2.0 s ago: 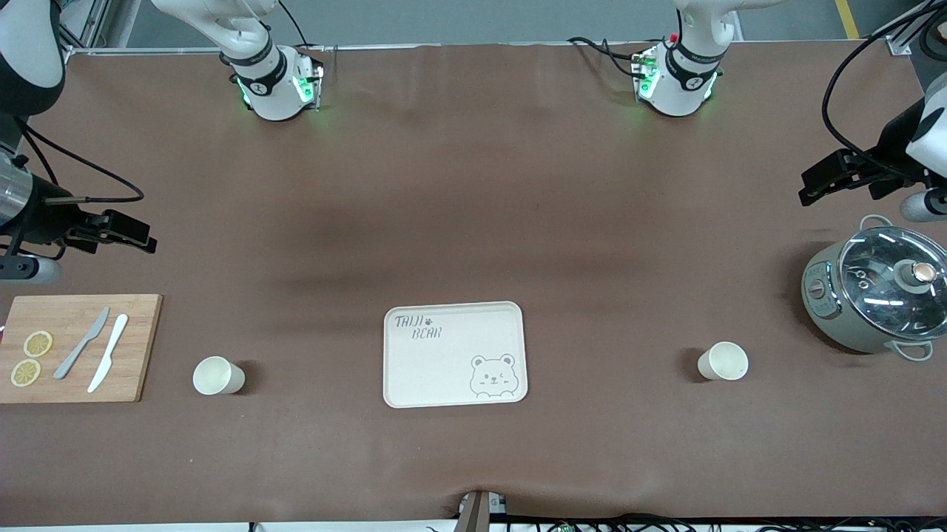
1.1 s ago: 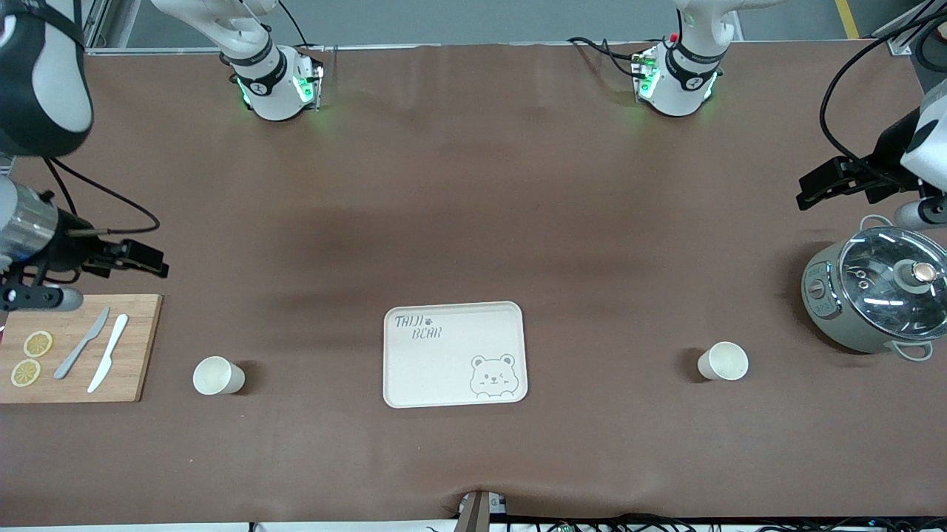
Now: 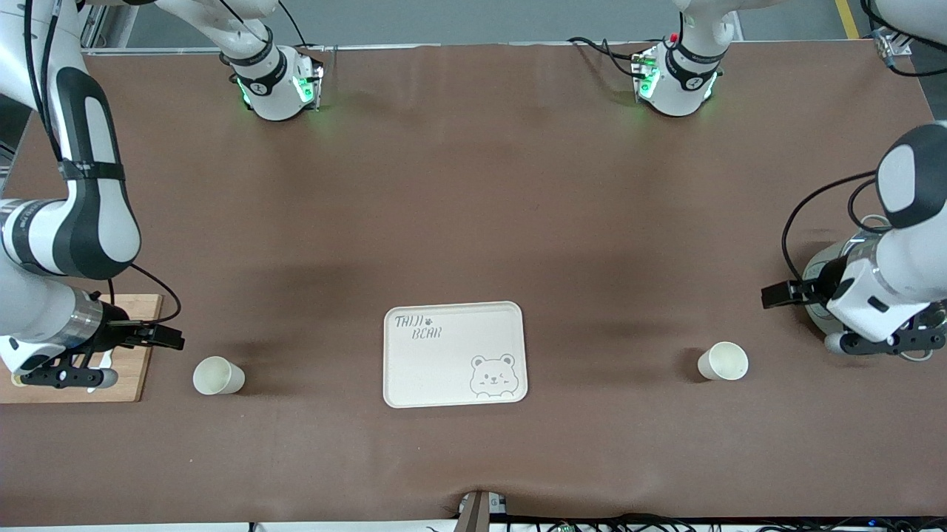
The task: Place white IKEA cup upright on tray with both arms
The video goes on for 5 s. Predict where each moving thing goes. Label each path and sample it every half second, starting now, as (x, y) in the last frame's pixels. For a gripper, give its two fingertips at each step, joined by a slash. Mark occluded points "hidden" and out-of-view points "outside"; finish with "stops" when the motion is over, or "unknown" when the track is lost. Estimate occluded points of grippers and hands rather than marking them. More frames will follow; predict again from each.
white cup: (219, 377) (219, 377) (219, 377) (219, 377) (219, 377) (219, 378) (219, 380) (219, 383) (220, 386) (263, 389) (320, 383)
white cup: (724, 361) (724, 361) (724, 361) (724, 361) (724, 361) (714, 365) (704, 369) (670, 371) (607, 361) (541, 339) (516, 333)
robot's left gripper: (766, 303)/(819, 299) (748, 341)/(796, 338) (728, 360)/(772, 358) (724, 366)/(766, 365) (723, 367)/(749, 366) (735, 367)/(737, 367) (732, 369)/(734, 369) (682, 370)/(684, 370) (615, 358)/(617, 358) (548, 336)/(550, 336) (527, 327)/(528, 326)
robot's right gripper: (136, 344)/(181, 345) (155, 361)/(198, 362) (159, 374)/(201, 375) (166, 378)/(207, 379) (175, 383)/(215, 384) (180, 384)/(219, 385) (193, 385)/(217, 385) (208, 385)/(209, 385) (209, 388)/(210, 388) (251, 387)/(253, 387) (317, 376)/(318, 377)

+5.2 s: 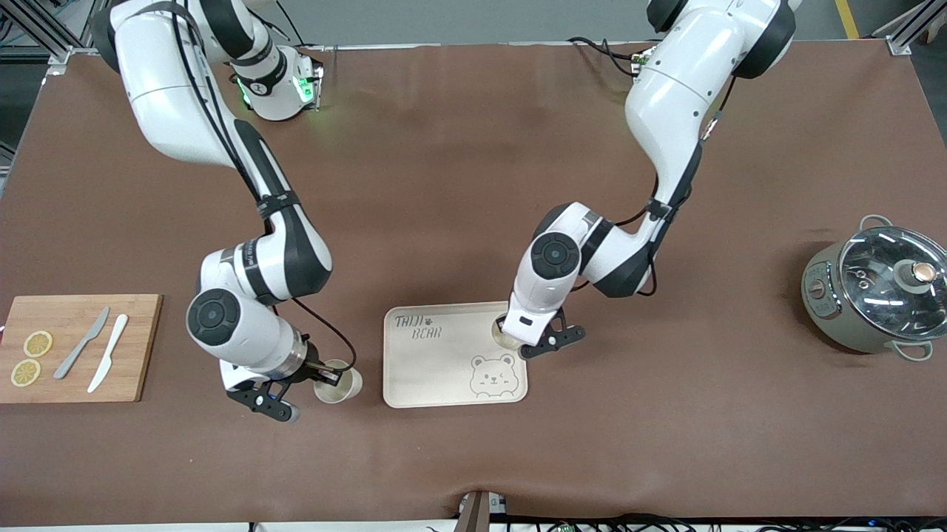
white cup: (337, 381) (369, 379) (392, 368) (408, 359) stops
robot's left gripper: (522, 327)/(523, 327) (517, 328)/(518, 327) (511, 332)/(527, 326) (505, 336)/(542, 321) (534, 333)/(576, 318) (600, 336)/(647, 323) (666, 328)/(717, 317) (734, 306)/(789, 299) (797, 282)/(855, 275) (807, 238)/(868, 230) (816, 208)/(879, 200)
robot's right gripper: (327, 377)/(329, 378) (362, 374)/(363, 375) (394, 361)/(396, 361) (397, 356)/(399, 356) (399, 356)/(401, 357) (388, 354)/(411, 363) (358, 326)/(400, 340) (272, 194)/(328, 203) (79, 116)/(139, 117) (82, 146)/(140, 147) (89, 154)/(146, 155)

